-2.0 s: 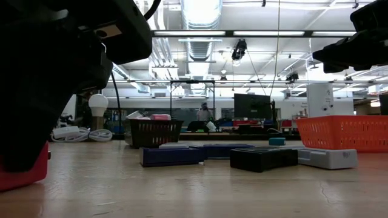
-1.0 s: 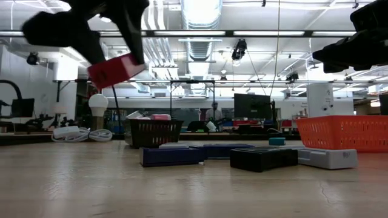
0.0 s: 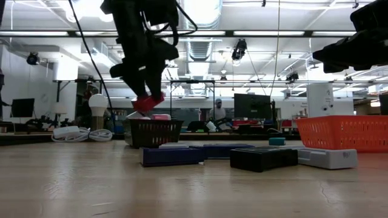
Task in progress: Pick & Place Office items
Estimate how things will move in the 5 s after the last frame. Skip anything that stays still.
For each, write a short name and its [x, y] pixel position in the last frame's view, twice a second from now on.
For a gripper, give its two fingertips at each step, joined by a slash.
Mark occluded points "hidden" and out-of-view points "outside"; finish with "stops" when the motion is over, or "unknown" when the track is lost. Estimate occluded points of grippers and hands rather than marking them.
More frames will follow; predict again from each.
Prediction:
red stapler: [149, 102] [150, 102] [151, 101] [152, 103] [152, 107] [151, 108] [153, 112] stops
robot's left gripper: [147, 101]/[158, 99] [146, 105]/[156, 104] [148, 104]/[158, 102] [152, 101]/[162, 98] [151, 108]/[161, 104] [149, 109]/[160, 105] [149, 109]/[161, 105] [149, 109]/[162, 105] [143, 90]/[155, 84] [151, 62]/[168, 46] [139, 83]/[162, 66]

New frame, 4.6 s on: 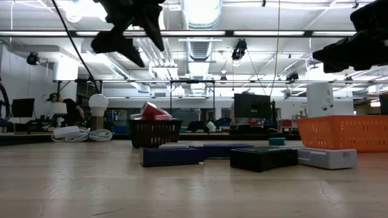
robot's left gripper: [145, 66]/[163, 50] [145, 86]/[167, 70] [186, 77]/[197, 67] [181, 67]/[197, 62] [189, 56]/[201, 52] [169, 21]/[176, 15] [147, 3]/outside [140, 6]/outside [140, 20]/[142, 14] stops
robot's right gripper: [313, 57]/[313, 57] [314, 57]/[314, 57] [313, 57]/[313, 57] [314, 57]/[314, 57] [314, 57]/[314, 57] [313, 57]/[313, 57] [313, 57]/[313, 57] [310, 22]/[310, 22] [293, 14]/[293, 14] [274, 8]/[274, 8] [274, 7]/[274, 7]

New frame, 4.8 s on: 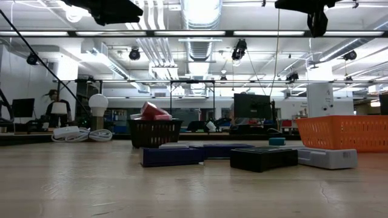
teal eraser: [277, 142] [277, 142] [277, 142] [277, 142] [277, 142] [277, 142] [277, 142] [277, 142] [277, 142] [278, 140] [266, 103]
robot's right gripper: [275, 6]/[275, 6] [274, 24]/[274, 24] [249, 50]/[249, 50] [263, 94]/[263, 94] [260, 108]/[274, 111] [262, 117]/[285, 122] [264, 133]/[288, 138] [266, 142]/[287, 145] [269, 143]/[284, 145] [270, 140]/[283, 141] [255, 103]/[266, 105]

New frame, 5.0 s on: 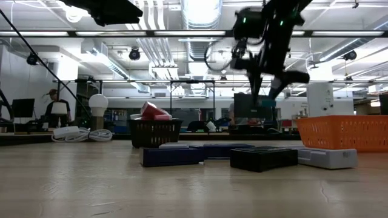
teal eraser: [266, 103] [299, 72] [329, 93] hidden hidden hidden hidden hidden hidden hidden hidden
robot's right gripper: [255, 103]/[266, 105] [286, 72]/[298, 77] [319, 96]/[335, 100] [329, 118]/[346, 119] [325, 135]/[341, 136] [327, 147]/[345, 148] [325, 147]/[350, 150] [326, 144]/[356, 147] [318, 119]/[345, 126] [295, 87]/[317, 98] [270, 85]/[295, 97]

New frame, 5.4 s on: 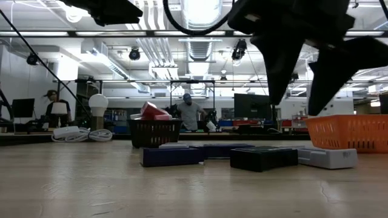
light gray stapler: [321, 157] [321, 157] [324, 157] [328, 156] [327, 138] [338, 87] [360, 73] [369, 99] [368, 123] hidden hidden
robot's right gripper: [278, 102]/[312, 112] [306, 138]/[344, 141] [302, 158]/[338, 158] [310, 158]/[334, 157] [311, 151]/[331, 151] [319, 80]/[336, 81] [347, 68]/[363, 67] [355, 110]/[373, 112] [354, 130]/[372, 133] [358, 142]/[376, 144] [356, 142]/[378, 144]

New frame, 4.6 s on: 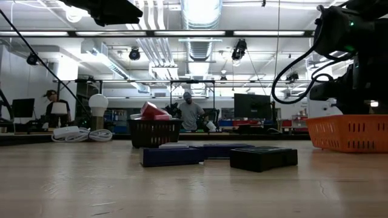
robot's right gripper: [360, 143]/[379, 144] [354, 142]/[379, 144] [349, 141]/[379, 144] [311, 90]/[330, 95] [248, 64]/[253, 71] [234, 123]/[227, 121] [235, 139]/[227, 135] [228, 123]/[222, 122] [227, 133]/[222, 131] [232, 145]/[225, 142] [233, 153]/[227, 149]

